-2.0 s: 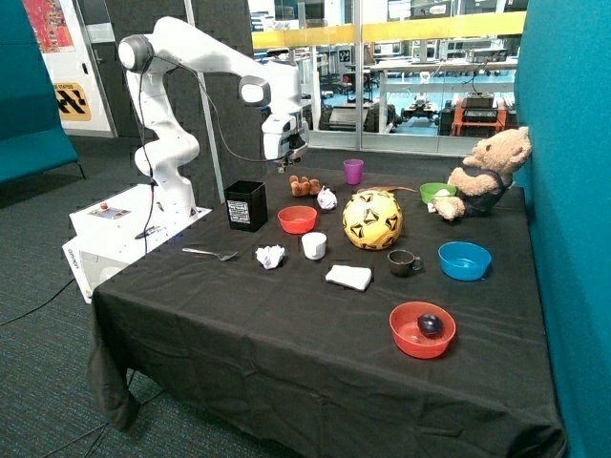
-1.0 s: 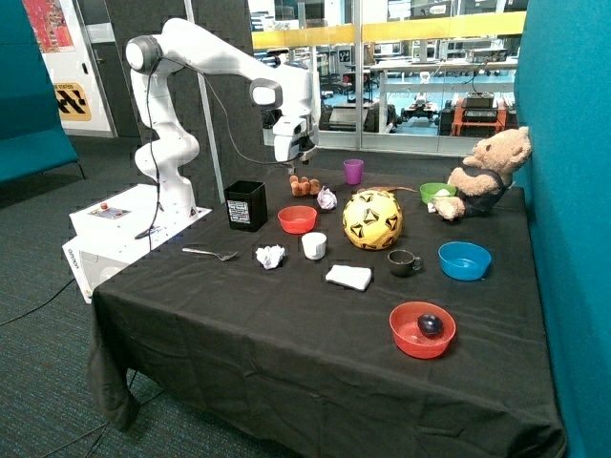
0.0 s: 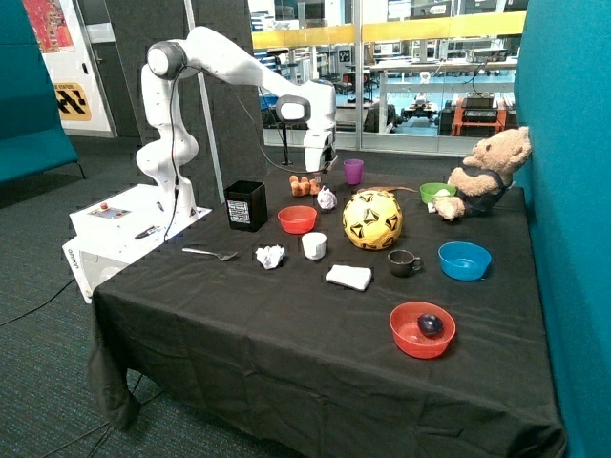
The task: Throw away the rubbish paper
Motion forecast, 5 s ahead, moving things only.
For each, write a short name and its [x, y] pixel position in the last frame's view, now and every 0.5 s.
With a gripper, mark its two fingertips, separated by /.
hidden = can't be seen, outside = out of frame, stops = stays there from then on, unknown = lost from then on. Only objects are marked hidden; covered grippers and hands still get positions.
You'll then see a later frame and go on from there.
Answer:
crumpled white paper ball: [327, 199] [327, 199] [327, 199] [327, 199] [327, 199] [327, 199] [327, 199] [327, 199] [327, 199] [325, 191] [324, 180]
robot gripper: [318, 182]/[327, 177] [323, 188]/[331, 182] [325, 193]/[332, 186] [324, 196]/[332, 190] [324, 199]/[331, 193] [324, 201]/[331, 194] [324, 203]/[330, 196] [327, 204]/[332, 198] [327, 204]/[331, 198] [326, 195]/[330, 189] [325, 184]/[328, 178]

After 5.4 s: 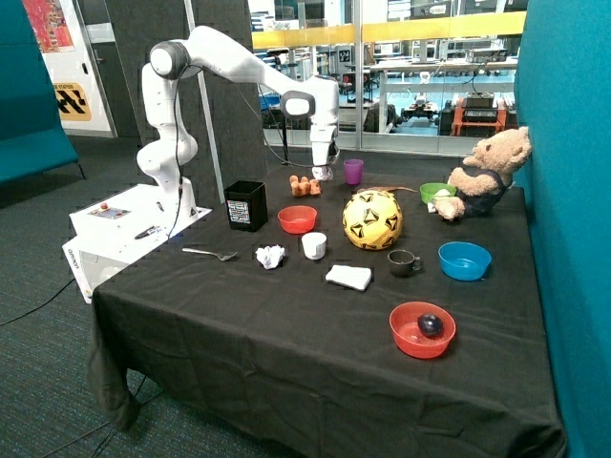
crumpled white paper ball: [323, 171] [307, 158] [287, 156] [264, 157] [248, 162] [245, 176] [244, 179] [243, 179] [244, 183] [247, 187] hidden
robot gripper: [324, 175]/[327, 169] [307, 162]/[311, 156] [286, 159]/[292, 155] [263, 160]/[269, 156] [245, 165]/[253, 160] [241, 178]/[249, 174] [240, 181]/[248, 177] [239, 181]/[248, 177] [240, 185]/[250, 181] [243, 189]/[255, 184] [240, 184]/[255, 179]

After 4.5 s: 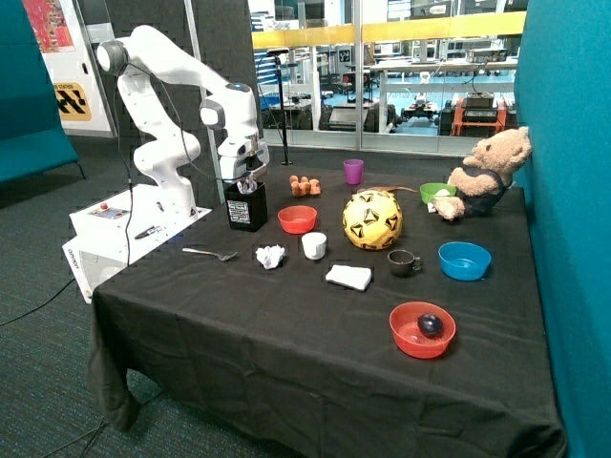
robot gripper: [243, 189]/[255, 184] [240, 184]/[255, 179] [237, 183]/[253, 178] [248, 190]/[264, 185] [260, 197]/[276, 192] [265, 206]/[282, 200] [262, 216]/[280, 211] [259, 230]/[278, 224] [260, 242]/[279, 236] [262, 253]/[280, 247] [261, 259]/[279, 253]

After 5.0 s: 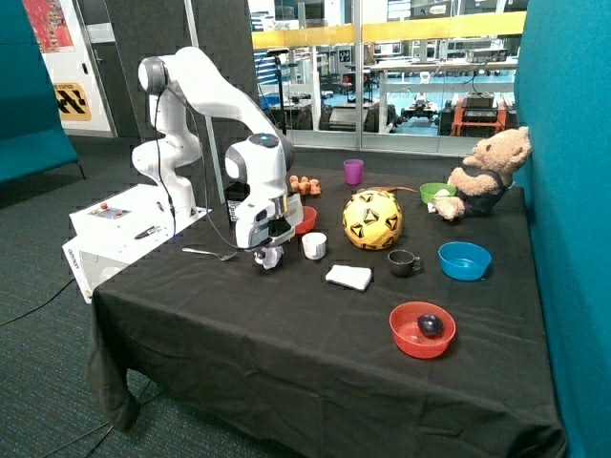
crumpled white paper ball: [269, 257] [270, 257] [271, 256] [271, 254] [270, 253] [271, 250] [275, 244] [280, 229] [287, 206] [291, 186] [289, 169]
robot gripper: [261, 259]/[279, 253] [263, 259]/[279, 254] [264, 256]/[277, 252] [265, 254]/[275, 251] [265, 253]/[274, 249] [266, 250]/[275, 247] [269, 244]/[279, 240] [275, 229]/[284, 225] [283, 206]/[291, 202] [287, 186]/[295, 183] [285, 169]/[293, 165]

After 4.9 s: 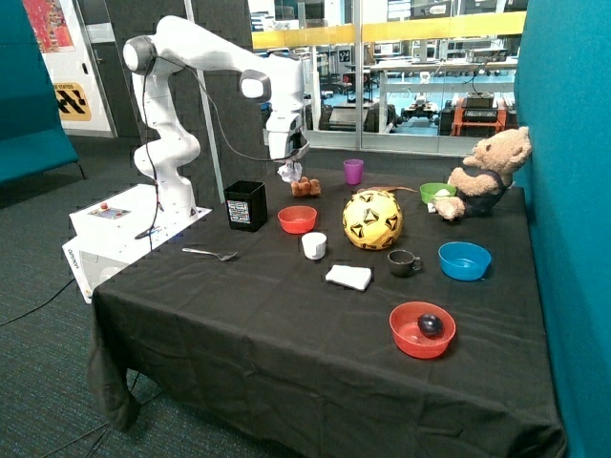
crumpled white paper ball: [290, 172] [283, 159] [267, 157] [249, 161] [237, 169] [234, 181] [240, 183] [245, 186] [246, 191] hidden hidden
robot gripper: [286, 172]/[294, 168] [280, 158]/[286, 155] [264, 156]/[271, 153] [245, 160]/[253, 156] [232, 169]/[241, 165] [229, 181]/[239, 177] [234, 183]/[244, 180] [239, 185]/[249, 181] [239, 183]/[254, 179] [237, 179]/[252, 174] [235, 175]/[250, 170]

